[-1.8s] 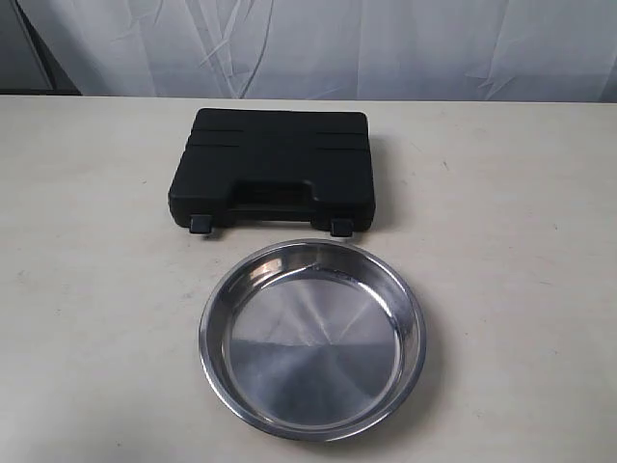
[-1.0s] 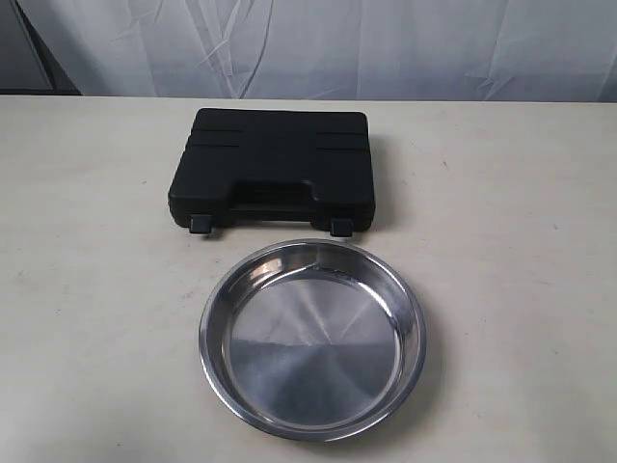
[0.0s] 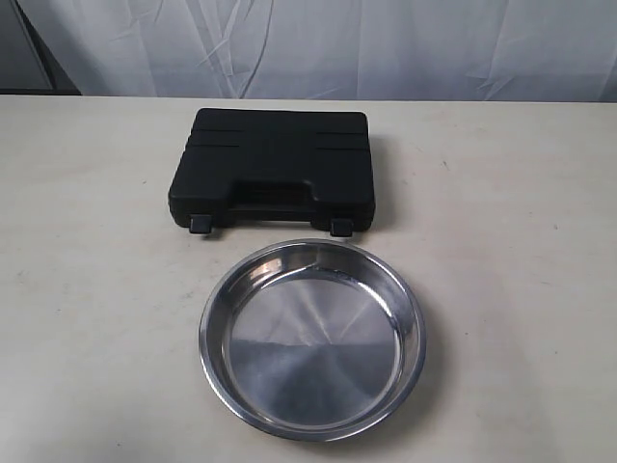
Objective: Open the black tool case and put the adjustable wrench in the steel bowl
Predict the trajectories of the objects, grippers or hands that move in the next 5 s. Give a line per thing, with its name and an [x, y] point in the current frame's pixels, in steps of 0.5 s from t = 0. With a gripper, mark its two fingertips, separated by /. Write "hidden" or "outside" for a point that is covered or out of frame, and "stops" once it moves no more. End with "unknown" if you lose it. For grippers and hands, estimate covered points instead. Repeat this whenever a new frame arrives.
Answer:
black tool case: [274, 170] [274, 170] [274, 170] [274, 170] [274, 170] [274, 170] [274, 170] [274, 170] [271, 171] [268, 171] [269, 154]
round steel bowl: [312, 340] [312, 340] [312, 340] [312, 340] [312, 340] [312, 340] [312, 340] [312, 340] [312, 340] [310, 346] [302, 372]
robot's right gripper: outside [353, 132]/[353, 132] [283, 193]/[283, 193] [265, 206]/[283, 182] [260, 221]/[276, 196] [266, 214]/[274, 202] [275, 222]/[289, 194] [281, 220]/[288, 204] [269, 210]/[277, 195] [245, 161]/[256, 148] [251, 71]/[263, 62]

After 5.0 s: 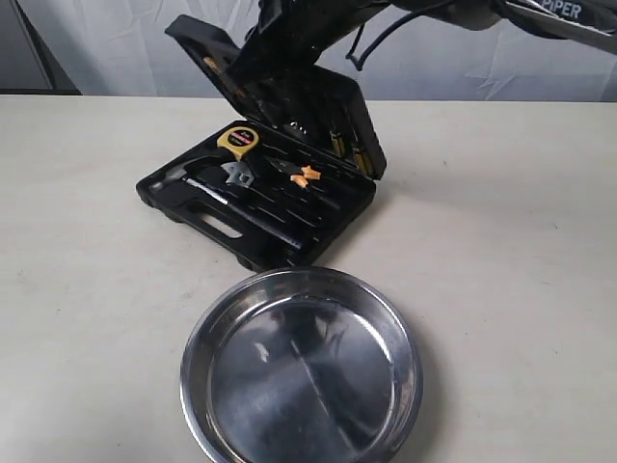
black tool case: [269, 154] [324, 137] [335, 136] [345, 139] [349, 166] [349, 172] [349, 172] [349, 172] [348, 170] [348, 167] [354, 164]
adjustable wrench with black handle: [271, 195] [297, 190] [297, 191] [296, 192] [296, 193] [296, 193] [296, 193] [296, 193] [294, 191] [294, 188] [300, 186]
robot's right gripper: [251, 71]/[263, 62] [366, 23]/[375, 17] [377, 37]/[403, 19] [404, 55]/[440, 25] [397, 45]/[398, 44] [259, 155]/[259, 155] [352, 124]/[352, 124] [308, 173]/[317, 170] [277, 180]/[301, 169] [286, 181]/[311, 170] [292, 180]/[304, 173]

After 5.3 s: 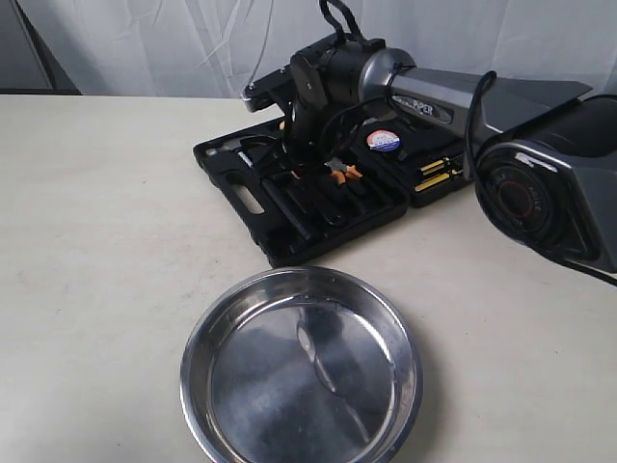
adjustable wrench with black handle: [305, 186] [305, 186] [305, 186] [305, 186] [305, 186] [305, 186] [308, 185] [317, 180] [327, 176] [324, 265] [318, 371]
robot's right gripper: [296, 173]/[309, 166] [293, 176]/[322, 156] [289, 186]/[319, 169] [288, 191]/[318, 175] [294, 189]/[309, 181] [291, 179]/[306, 172] [290, 169]/[305, 162] [291, 153]/[306, 146] [307, 157]/[324, 148] [301, 294]/[319, 280] [288, 370]/[304, 353]

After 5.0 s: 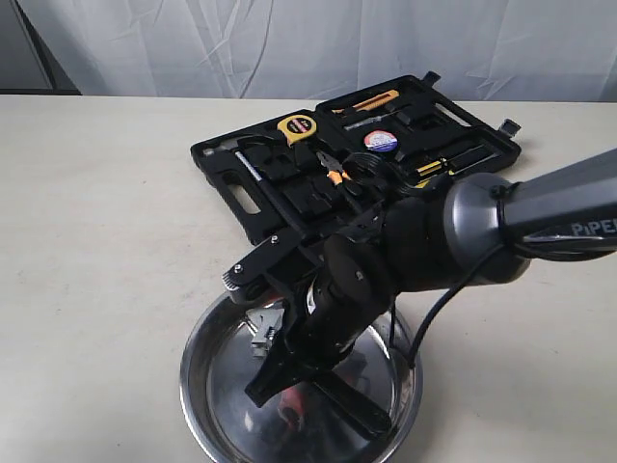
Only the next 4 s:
robot's right gripper: [289, 368]/[305, 352] [280, 368]/[303, 344] [305, 297]/[305, 297] [391, 199]/[391, 199] [607, 152]/[607, 152] outside outside stops

